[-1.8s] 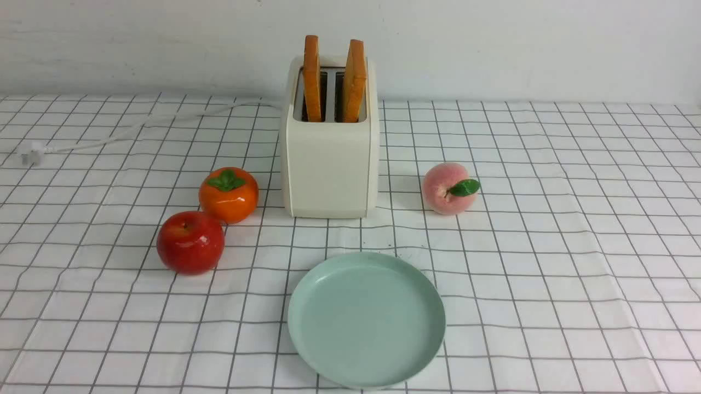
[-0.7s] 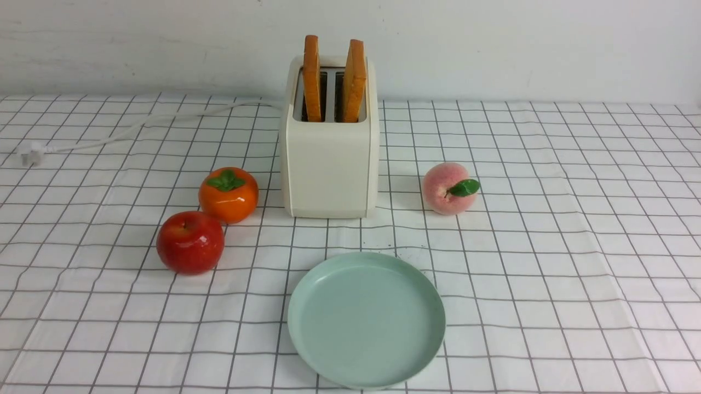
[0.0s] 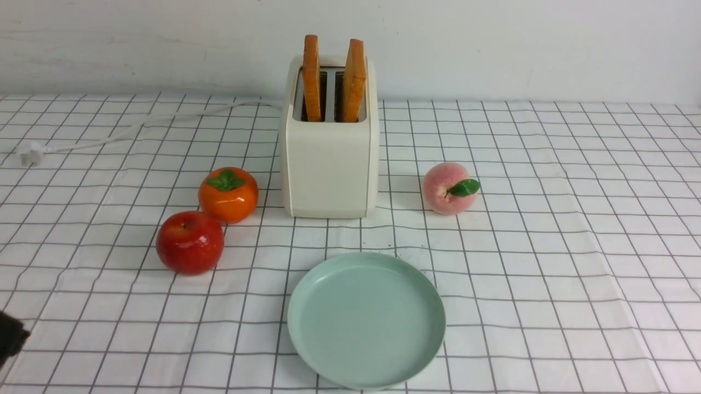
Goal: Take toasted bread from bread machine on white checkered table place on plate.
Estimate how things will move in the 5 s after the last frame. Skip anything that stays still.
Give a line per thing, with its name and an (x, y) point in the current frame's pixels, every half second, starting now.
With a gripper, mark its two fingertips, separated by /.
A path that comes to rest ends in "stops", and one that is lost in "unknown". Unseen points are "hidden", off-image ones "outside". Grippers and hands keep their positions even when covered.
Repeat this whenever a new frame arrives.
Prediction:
toasted bread slice: (312, 86) (312, 86) (312, 86) (312, 86) (313, 63) (321, 69) (360, 196) (383, 299) (384, 300) (367, 316) (364, 320)
robot's left gripper: (4, 328)/(7, 321) (162, 232)/(162, 232) (279, 53)/(291, 52) (302, 64)/(338, 66) (311, 63)/(323, 64) outside (329, 198)/(333, 198) (359, 255)/(362, 254) (358, 261)/(361, 261) (332, 273)/(361, 278) (294, 131)/(312, 136)

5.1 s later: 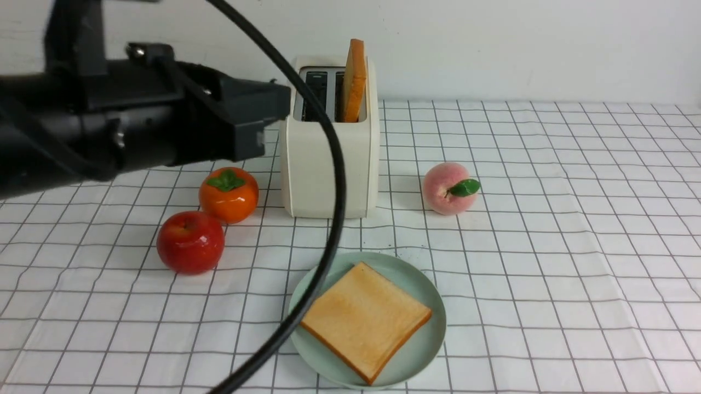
toasted bread slice: (354, 89) (354, 89) (354, 89) (354, 89) (354, 89) (353, 88) (353, 82) (371, 15) (525, 54) (428, 260) (364, 275)
robot's left gripper: (282, 98)/(282, 98) (217, 101)/(217, 101) (200, 181)/(200, 181) (192, 175)/(192, 175) (190, 182)/(190, 182) (192, 187)/(192, 187) (192, 187)/(192, 187) (192, 188)/(192, 188) (200, 203)/(200, 203) stops
robot's right gripper: outside outside outside (646, 310)/(668, 312) (409, 127)/(415, 127) (335, 66)/(375, 62) (350, 82)/(362, 81) outside outside (475, 272)/(484, 271) (393, 279)/(399, 279)

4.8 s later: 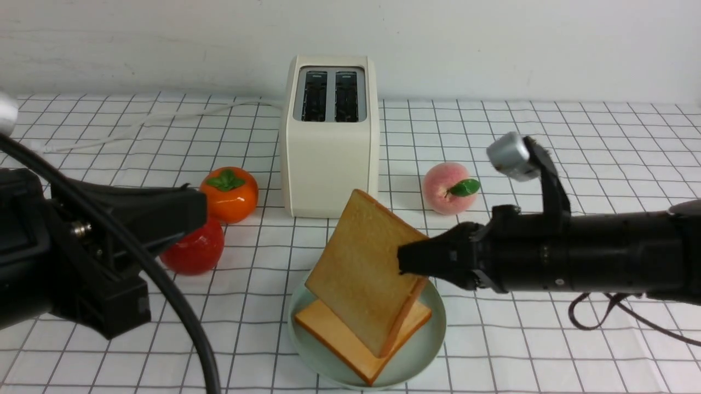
toasted bread slice: (369, 273) (355, 280) (346, 291) (343, 297) (355, 300) (362, 306) stops
robot's left gripper: (201, 205)/(201, 205) (201, 205)/(201, 205) (201, 205)/(201, 205) (201, 205)/(201, 205) (201, 205)/(201, 205) (192, 185)/(192, 185) (39, 168)/(40, 168) (90, 373)/(91, 373) outside stops
robot's right gripper: (400, 257)/(406, 257) (384, 285)/(390, 285) (374, 269)/(380, 269) (368, 278)/(374, 278) (378, 281)/(404, 279) (497, 256)/(523, 254) outside outside outside outside outside

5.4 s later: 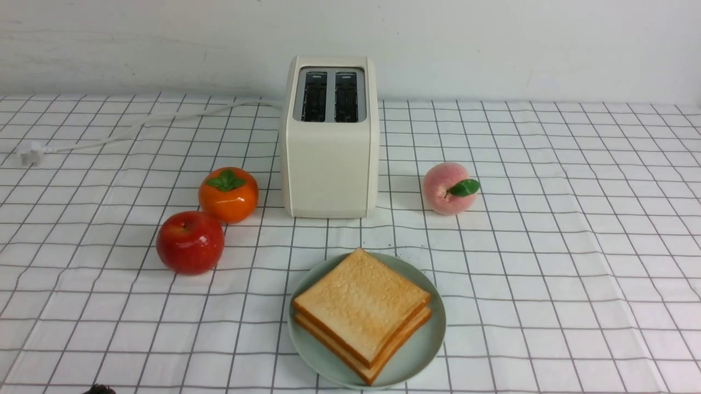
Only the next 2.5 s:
robot's left gripper: outside (10, 321)/(10, 321) outside outside stops

